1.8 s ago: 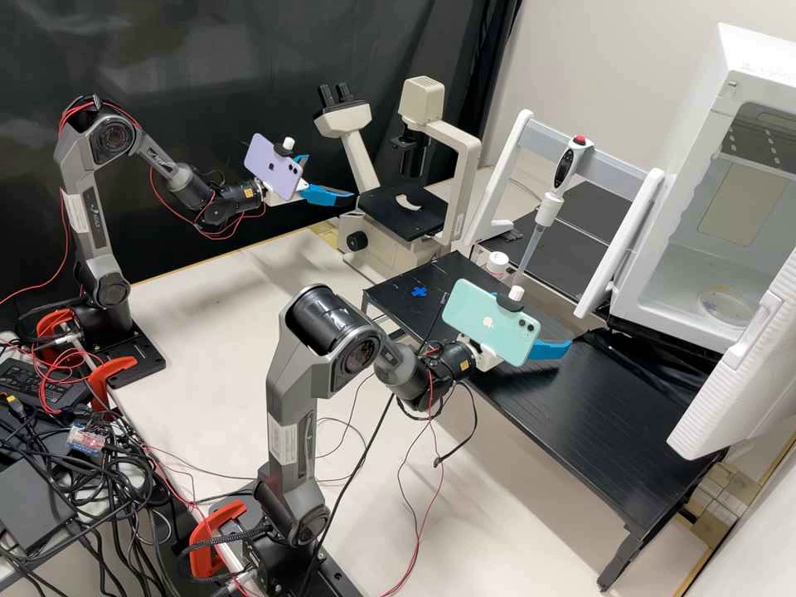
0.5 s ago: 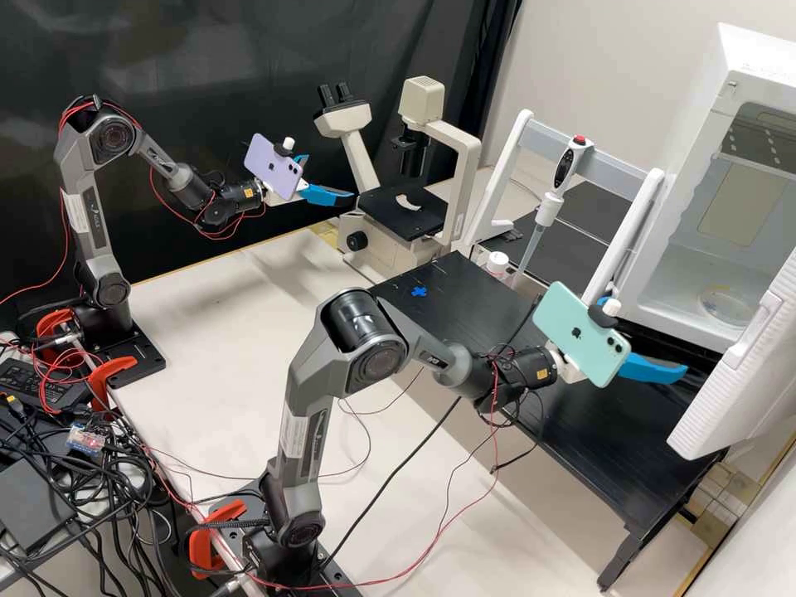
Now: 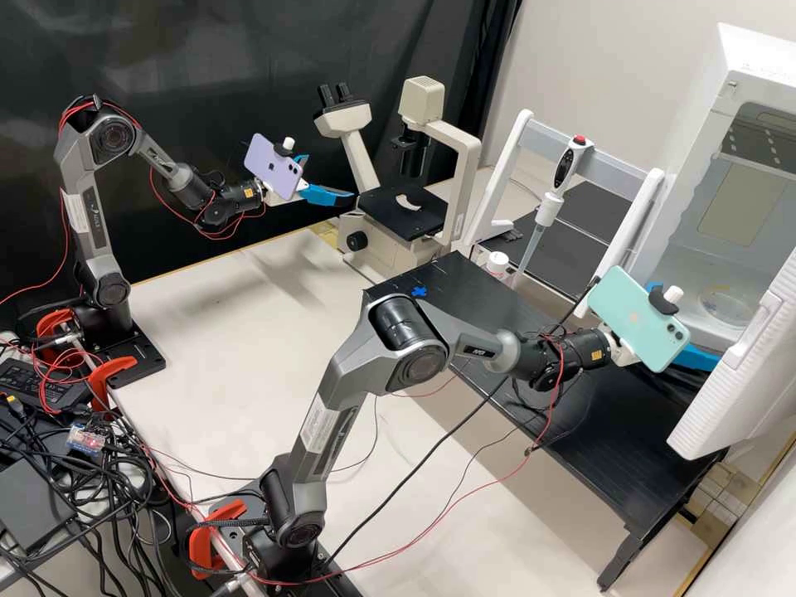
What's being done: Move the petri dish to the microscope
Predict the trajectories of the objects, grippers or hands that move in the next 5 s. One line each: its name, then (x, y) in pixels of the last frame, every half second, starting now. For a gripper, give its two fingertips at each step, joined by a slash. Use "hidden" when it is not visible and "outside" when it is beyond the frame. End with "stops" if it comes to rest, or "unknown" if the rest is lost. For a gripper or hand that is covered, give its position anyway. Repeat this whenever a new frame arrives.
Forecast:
robot's right gripper: (728, 361)/(665, 291) (745, 357)/(683, 291) (757, 355)/(692, 293) (741, 339)/(701, 301) (759, 364)/(696, 300) (770, 349)/(702, 291) (772, 347)/(705, 289) (775, 349)/(711, 291) (774, 341)/(707, 286) (772, 334)/(705, 279) (768, 337)/(701, 283)

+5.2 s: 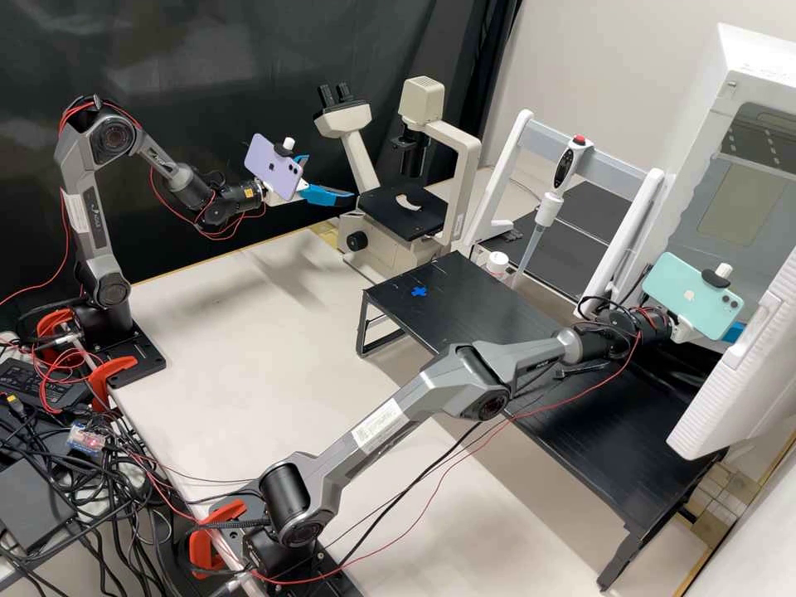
robot's right gripper: (766, 340)/(698, 286) (770, 338)/(700, 284) (754, 321)/(711, 290) (747, 319)/(703, 287) (746, 327)/(703, 295) (745, 330)/(703, 297) (745, 332)/(703, 298) (751, 333)/(709, 298) (749, 334)/(705, 299) (737, 347)/(691, 310) (674, 378)/(627, 342)

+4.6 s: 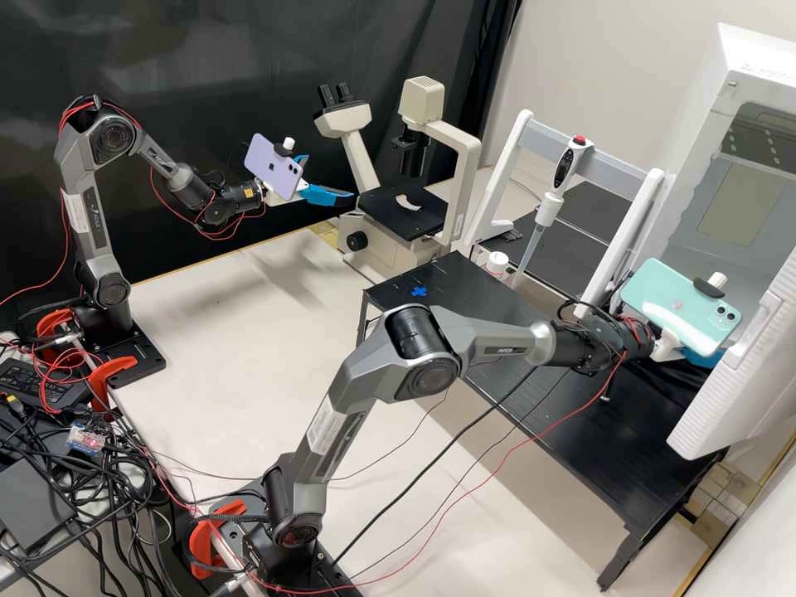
clear petri dish: hidden hidden hidden (498, 278) (464, 250) (470, 239) (468, 198) (458, 191) (446, 201) hidden hidden
robot's right gripper: (730, 352)/(684, 315) (660, 377)/(613, 341) (596, 349)/(547, 318) (512, 285)/(461, 267) (480, 258)/(431, 242) (488, 251)/(442, 230) (502, 200)/(457, 179) (484, 202)/(438, 183) (472, 204)/(425, 192) (450, 221)/(407, 207) (424, 204)/(379, 196)

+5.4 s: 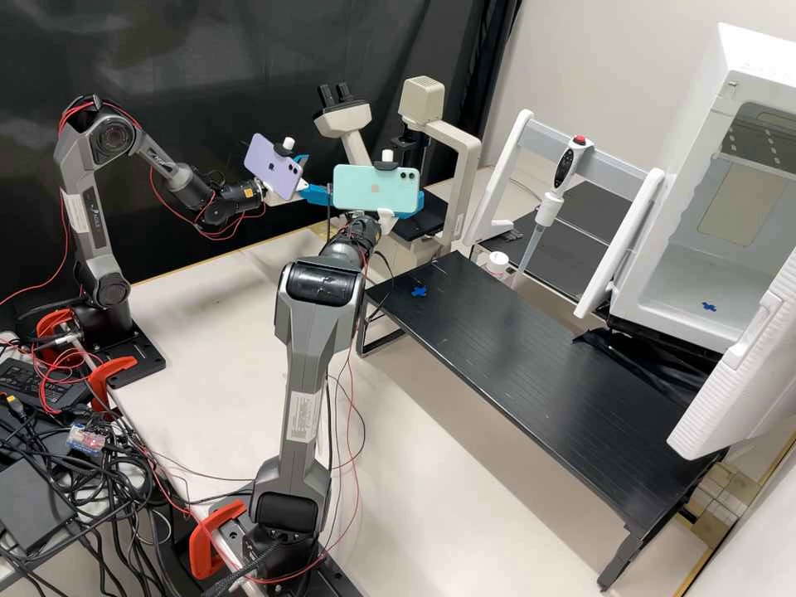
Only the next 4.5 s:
robot's right gripper: (420, 195)/(376, 188) (420, 205)/(379, 197) (426, 199)/(386, 193) (423, 200)/(383, 193) (422, 204)/(383, 196) (436, 209)/(373, 196) (439, 213)/(375, 203) (439, 211)/(372, 203) (448, 197)/(372, 186) (477, 237)/(400, 217)

